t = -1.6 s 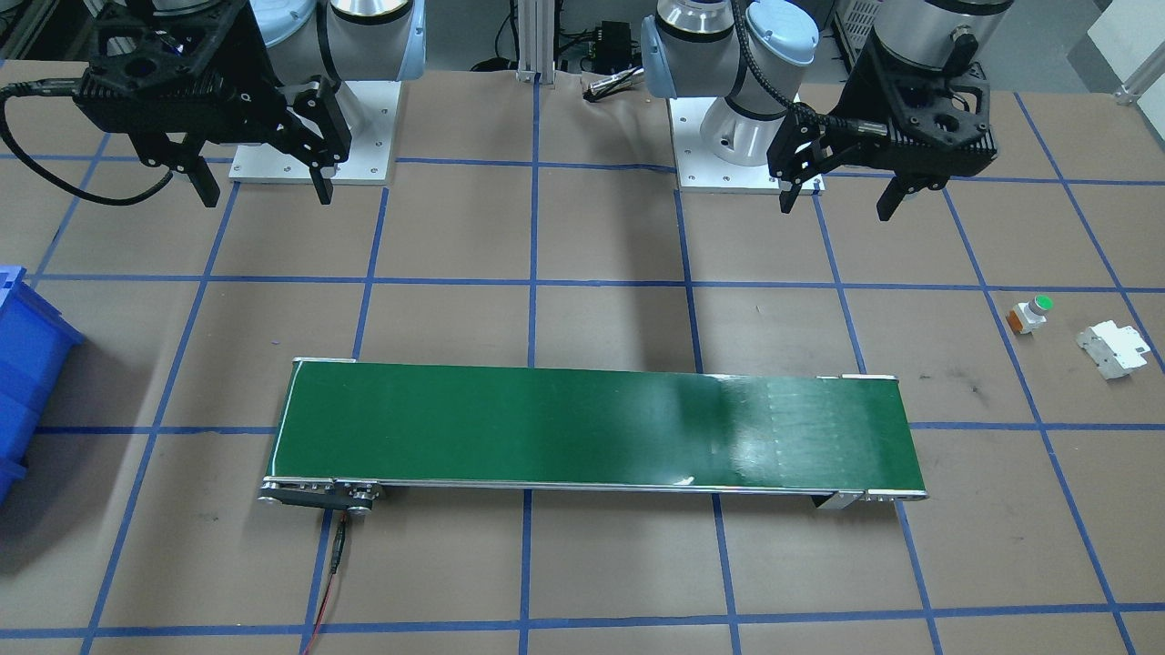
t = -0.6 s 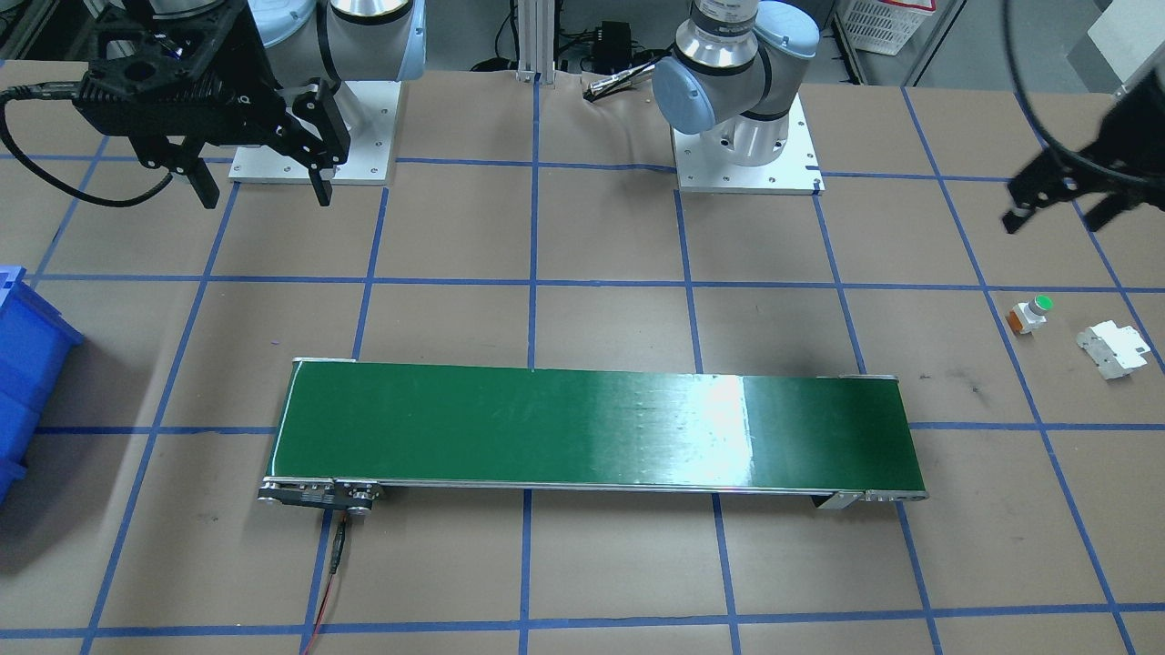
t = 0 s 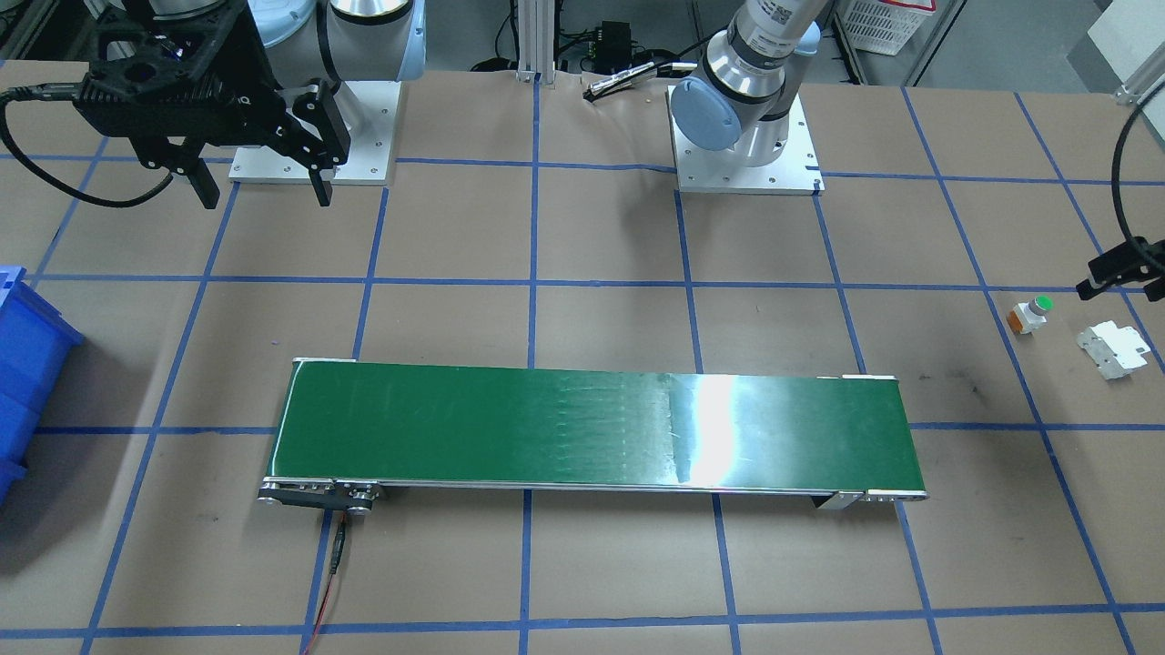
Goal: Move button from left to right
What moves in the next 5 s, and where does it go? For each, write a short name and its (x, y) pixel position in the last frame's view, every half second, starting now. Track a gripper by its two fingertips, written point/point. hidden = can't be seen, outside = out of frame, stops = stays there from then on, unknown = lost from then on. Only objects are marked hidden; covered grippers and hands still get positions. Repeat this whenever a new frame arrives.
green-capped push button: (1028, 315) (1028, 315) (1028, 315) (1028, 315) (1028, 315) (1032, 315) (1017, 326) (999, 338) (960, 366) (903, 407) (894, 415)
right gripper: (1083, 297)/(1154, 298) (1056, 305)/(1111, 307) (1029, 313)/(1068, 316) (1016, 316)/(1047, 320) (1013, 315)/(1045, 319) (1018, 313)/(1050, 318) (1003, 323)/(1035, 329) (985, 335)/(1017, 341) (947, 361)/(978, 368) (894, 398)/(921, 409) (886, 405)/(913, 416)

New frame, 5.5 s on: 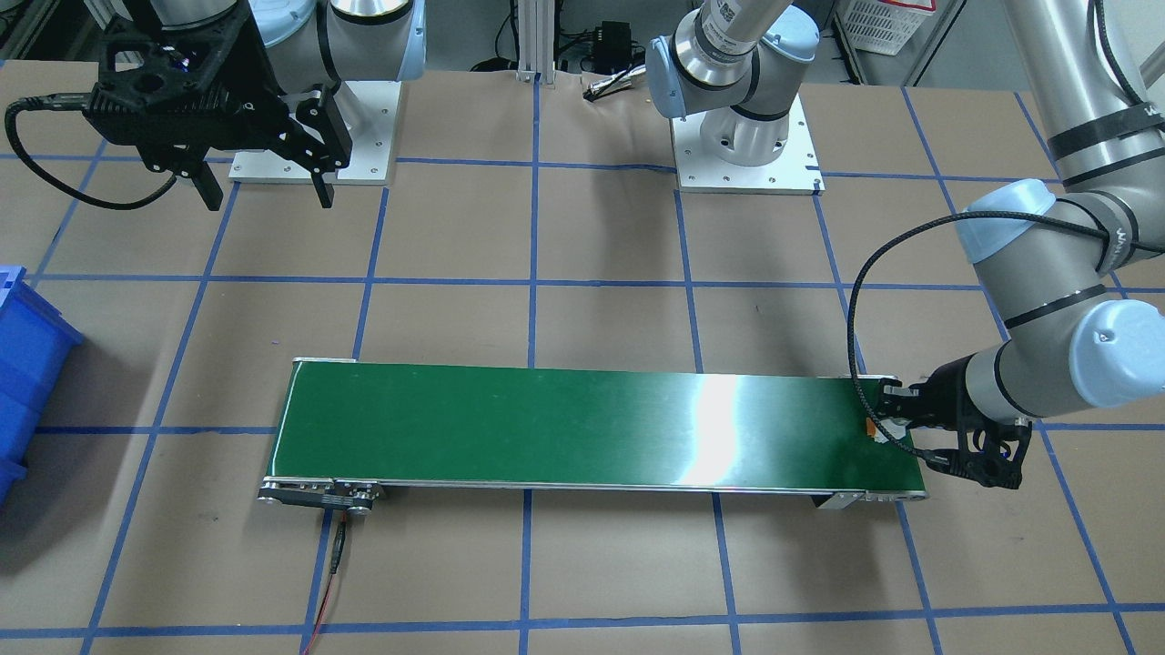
green-capped push button: (885, 422) (823, 420) (762, 418) (699, 416) (635, 414) (567, 412) (513, 411) (467, 411) (422, 411) (309, 397) (190, 382)
left gripper: (217, 207)/(328, 206) (218, 208)/(330, 206) (221, 212)/(334, 208) (235, 272)/(344, 267) (263, 331)/(368, 323) (320, 384)/(418, 375) (358, 409)/(437, 399) (384, 416)/(438, 406) (410, 423)/(439, 413) (301, 411)/(325, 398) (182, 398)/(202, 382)
right gripper: (877, 411)/(905, 424) (863, 377)/(922, 391) (850, 343)/(940, 359) (856, 321)/(946, 334) (864, 305)/(955, 315) (878, 301)/(969, 309) (879, 300)/(969, 304) (872, 300)/(961, 299) (865, 300)/(953, 293) (870, 298)/(957, 289) (875, 297)/(962, 285)

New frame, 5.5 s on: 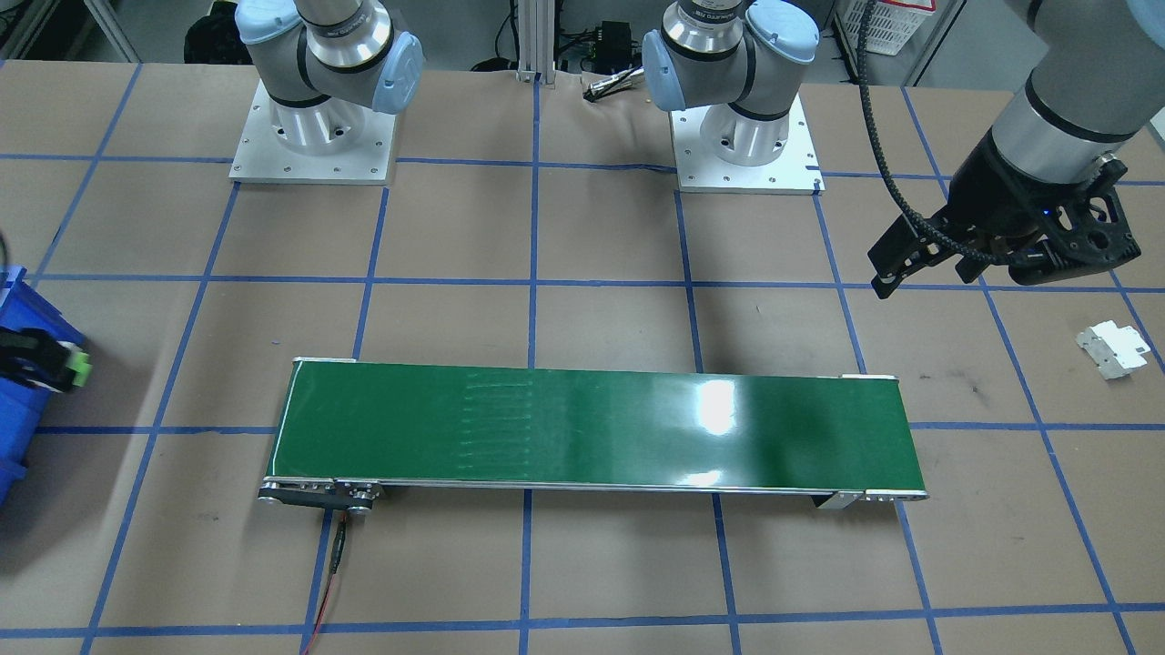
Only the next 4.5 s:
left gripper: (62, 384)/(78, 366) outside outside outside outside outside outside outside (74, 279)/(155, 277) (243, 254)/(347, 252)

